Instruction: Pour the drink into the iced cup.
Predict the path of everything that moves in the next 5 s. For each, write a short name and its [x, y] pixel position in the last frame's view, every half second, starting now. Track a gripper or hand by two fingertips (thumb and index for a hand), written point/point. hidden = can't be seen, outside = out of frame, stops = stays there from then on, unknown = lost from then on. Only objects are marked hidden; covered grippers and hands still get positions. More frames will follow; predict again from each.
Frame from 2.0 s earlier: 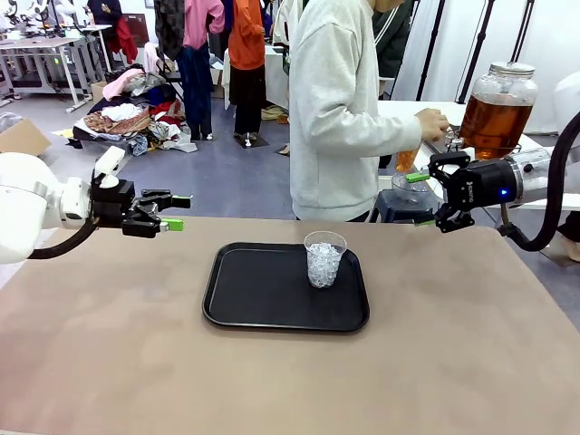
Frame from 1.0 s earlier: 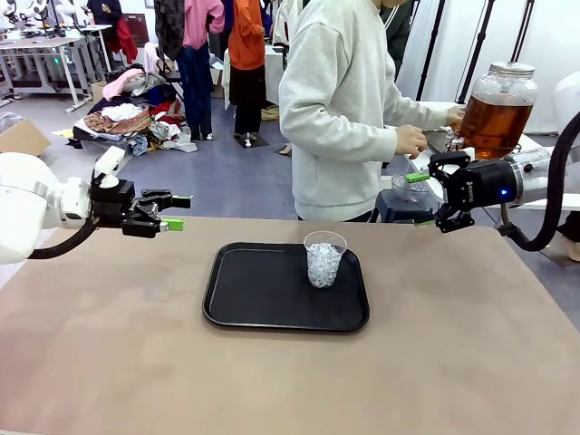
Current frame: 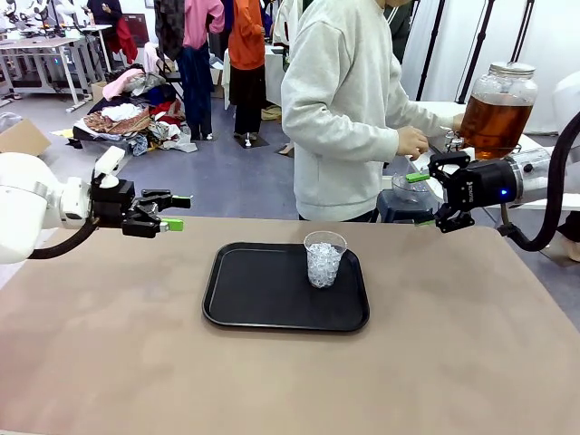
hand on the left: [423, 140]/[427, 149] [392, 154]/[393, 163] [361, 169]/[360, 178] [330, 184]/[326, 193] [288, 192]/[283, 198] [268, 208]/[263, 216] [251, 217]/[246, 224] [248, 218]/[243, 227] stops
hand on the right: [464, 125]/[471, 121] [438, 139]/[446, 138] [412, 153]/[420, 156] [386, 167]/[394, 174] [366, 179]/[374, 184] [347, 190]/[352, 195] [349, 186]/[343, 194] [336, 202]/[331, 221] [334, 202]/[329, 224] [330, 201]/[325, 224] [328, 205]/[324, 228]

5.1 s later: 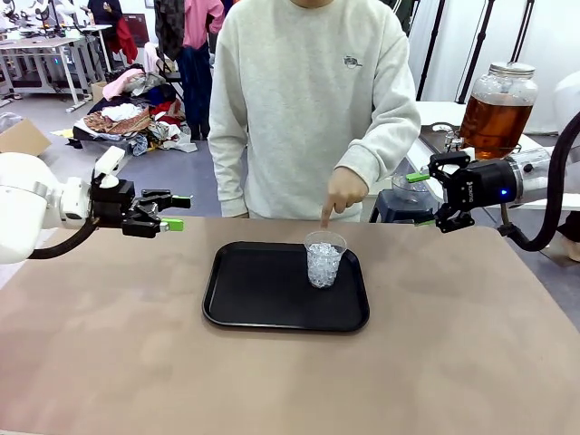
hand on the right: [327, 206]/[324, 229] [328, 206]/[324, 228] [330, 203]/[325, 225] [331, 200]/[326, 223] [332, 198]/[327, 221] [333, 198]/[329, 221] [335, 198]/[329, 221] [337, 198]/[330, 221] [337, 198]/[330, 221] [338, 193]/[332, 220] [342, 189]/[339, 215]
robot's right gripper: [414, 221]/[407, 181] [413, 220]/[407, 181] [412, 219]/[412, 192] [412, 222]/[413, 202] [411, 219]/[413, 201] [398, 216]/[402, 217] [379, 225]/[377, 239] [376, 227]/[374, 241] [373, 228]/[373, 244] [363, 238]/[368, 262] [357, 241]/[363, 266]

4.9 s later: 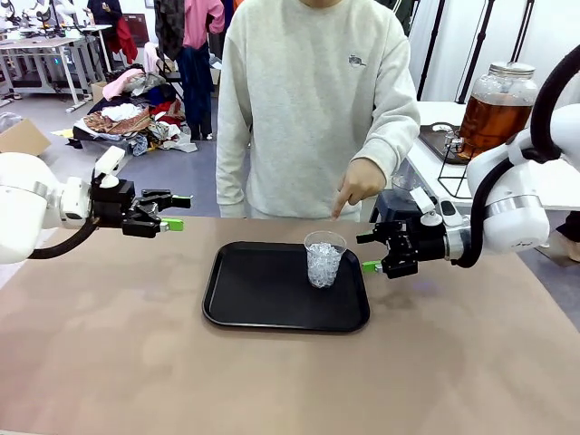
hand on the right: [340, 189]/[334, 218] [353, 186]/[356, 203] [359, 202]/[364, 212] [360, 219]/[363, 227] outside outside outside outside outside outside outside
robot's right gripper: [358, 241]/[363, 266] [358, 242]/[363, 267] [352, 243]/[358, 266] [347, 245]/[353, 268] [342, 248]/[348, 271] [338, 250]/[344, 273] [333, 250]/[339, 273] [328, 252]/[334, 275] [319, 253]/[324, 277] [316, 249]/[317, 270] [311, 251]/[312, 272]

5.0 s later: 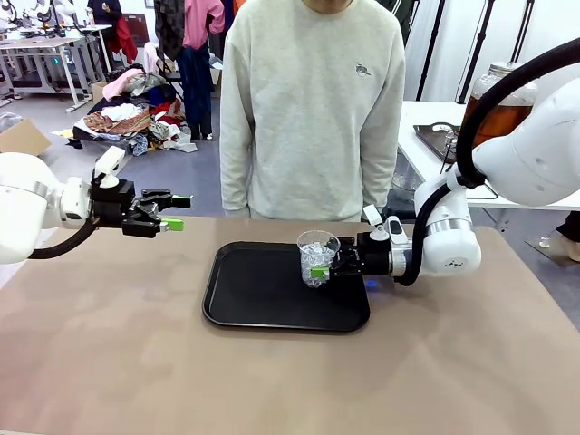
clear plastic cup with ice: [317, 258] [320, 251] [323, 244] [325, 237] [334, 211] [336, 200] stops
hand on the right: outside outside outside [358, 190]/[364, 196] [339, 173]/[344, 177] [326, 153]/[339, 154] [319, 150]/[348, 144] [318, 163]/[350, 159] [317, 177]/[353, 173] stops
robot's right gripper: [311, 251]/[312, 272] [307, 253]/[307, 270] [307, 252]/[307, 269] [315, 230]/[317, 245] [322, 200]/[327, 214] [324, 191]/[329, 205] stops

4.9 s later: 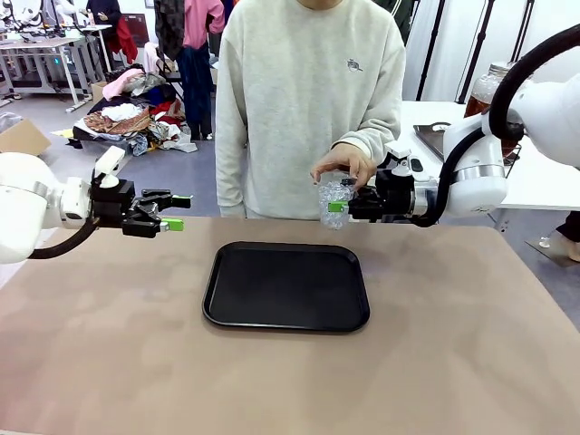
clear plastic cup with ice: [336, 199] [336, 198] [328, 192] [323, 188] [319, 186] [333, 173] [359, 154] [394, 147] [410, 155] [422, 161] [436, 164]
hand on the left: outside outside outside outside outside outside [371, 135]/[387, 141] [399, 134]/[413, 138] [420, 137]/[432, 141] [435, 135]/[444, 138] [449, 127]/[456, 130]
hand on the right: [316, 181]/[353, 178] [317, 180]/[353, 177] [311, 172]/[343, 170] [306, 167]/[337, 169] [304, 166]/[334, 174] [320, 152]/[349, 165] [348, 132]/[377, 147] [378, 127]/[413, 133] outside outside [430, 169]/[444, 150]
robot's right gripper: [324, 192]/[329, 205] [324, 191]/[330, 205] [336, 190]/[344, 205] [354, 203]/[362, 217] [367, 214]/[376, 232] stops

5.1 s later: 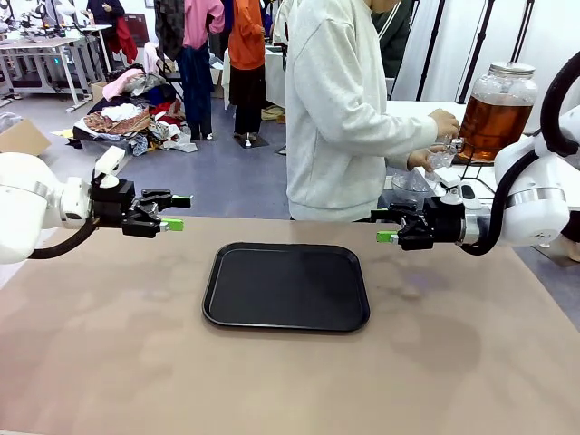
clear plastic cup with ice: [439, 164] [439, 164] [439, 164] [438, 164] [438, 164] [437, 164] [437, 164] [433, 163] [422, 160] [416, 150] [425, 121]
hand on the left: [452, 126]/[459, 129] [457, 124]/[464, 124] [460, 123]/[467, 123] [461, 123]/[468, 123] [461, 123]/[468, 123] [461, 123]/[468, 123] [461, 123]/[467, 123] [458, 121]/[464, 121] [452, 117]/[459, 116] [439, 124]/[444, 125] [404, 165]/[402, 176]
hand on the right: [430, 169]/[444, 150] [430, 169]/[444, 150] [430, 169]/[446, 151] [429, 169]/[445, 151] [429, 169]/[444, 151] [428, 169]/[444, 151] [428, 169]/[443, 151] [424, 167]/[439, 151] [413, 163]/[427, 149] [408, 151]/[421, 140] [420, 118]/[432, 109]

